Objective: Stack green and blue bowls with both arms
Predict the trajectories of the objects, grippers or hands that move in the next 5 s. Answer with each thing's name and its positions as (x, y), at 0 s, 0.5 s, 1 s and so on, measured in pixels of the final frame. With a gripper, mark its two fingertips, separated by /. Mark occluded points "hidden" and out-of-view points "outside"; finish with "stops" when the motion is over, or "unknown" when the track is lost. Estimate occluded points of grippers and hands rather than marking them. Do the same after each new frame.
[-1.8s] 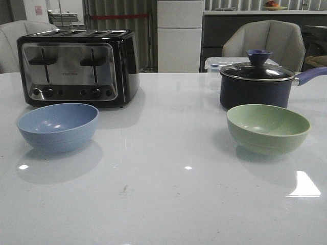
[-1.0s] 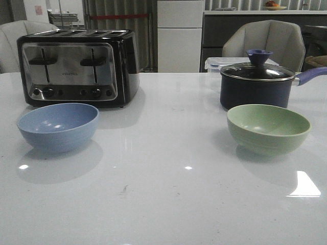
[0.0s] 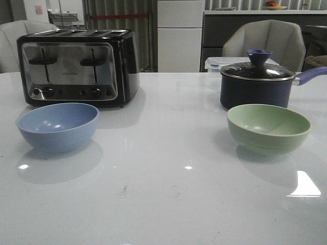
green bowl: (269, 130) (269, 130) (269, 130) (268, 130) (267, 129) (267, 129) (248, 105) (185, 124) (153, 147) (152, 151) (151, 156)
robot's right gripper: outside outside outside outside (295, 107)/(326, 109) (290, 131)/(308, 132) (288, 116)/(299, 117) (205, 106)/(214, 105) (177, 148)/(189, 146) (172, 92)/(194, 88) (256, 36)/(283, 32)

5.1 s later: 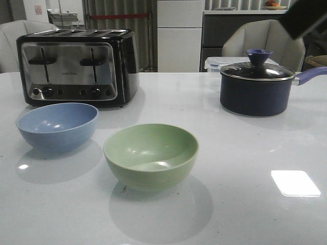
blue bowl: (58, 127) (58, 127) (58, 127) (60, 121) (67, 90) (88, 68) (145, 99) (153, 143) stops
robot's left gripper: outside outside outside/(5, 84) (15, 122)/(44, 122) (31, 128)/(37, 128) (58, 55)/(64, 56) (124, 94)/(130, 94) (126, 127)/(136, 130) (114, 53)/(135, 55) (12, 12)/(30, 17) outside
robot's right gripper: (282, 34)/(309, 29) outside outside outside outside outside outside outside outside outside outside

